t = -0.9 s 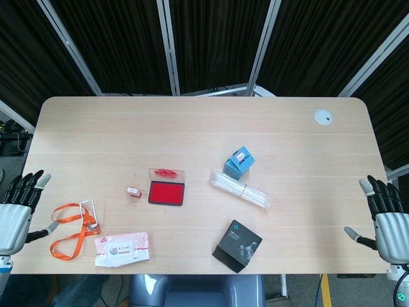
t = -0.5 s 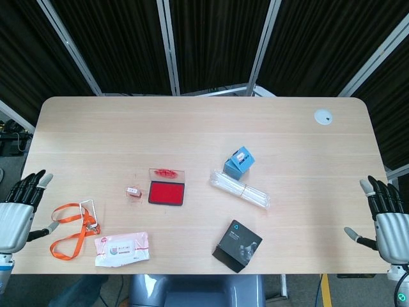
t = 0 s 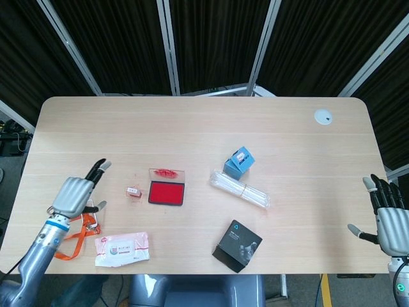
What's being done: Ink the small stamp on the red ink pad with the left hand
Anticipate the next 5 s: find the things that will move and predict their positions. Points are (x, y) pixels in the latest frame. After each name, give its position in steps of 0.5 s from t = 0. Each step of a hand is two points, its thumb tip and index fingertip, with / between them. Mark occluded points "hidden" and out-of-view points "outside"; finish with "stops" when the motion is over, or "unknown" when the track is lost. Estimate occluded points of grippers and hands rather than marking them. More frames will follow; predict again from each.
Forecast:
small clear stamp with white label: (134, 193) (134, 193) (134, 193) (134, 193) (134, 193) (135, 191) (150, 187) (159, 189) (160, 190) (162, 191) (158, 186)
left robot hand: (105, 203)/(110, 163) (123, 199)/(130, 173) (132, 198)/(140, 179) (132, 197)/(139, 182) (133, 195)/(137, 186) (135, 194)/(137, 186) (150, 190)/(151, 183) (160, 192)/(161, 185) (161, 193)/(162, 185) (164, 194)/(164, 187) (160, 189)/(160, 182)
right robot hand: (349, 226)/(365, 178) (355, 226)/(373, 179) (358, 226)/(376, 179) (358, 225)/(376, 179) (358, 225)/(377, 179) (359, 224)/(378, 178) (360, 223)/(379, 178) (363, 223)/(383, 177) stops

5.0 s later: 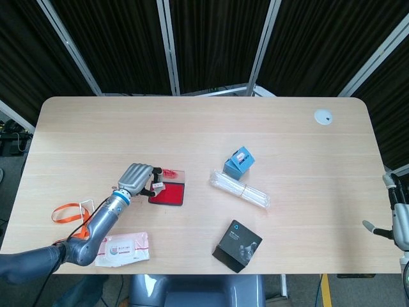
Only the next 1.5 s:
small clear stamp with white label: (158, 186) (135, 184) (127, 187) (128, 190)
left robot hand: (160, 189)/(160, 182) (136, 187)/(137, 180) (127, 189)/(128, 182) (128, 194)/(131, 180)

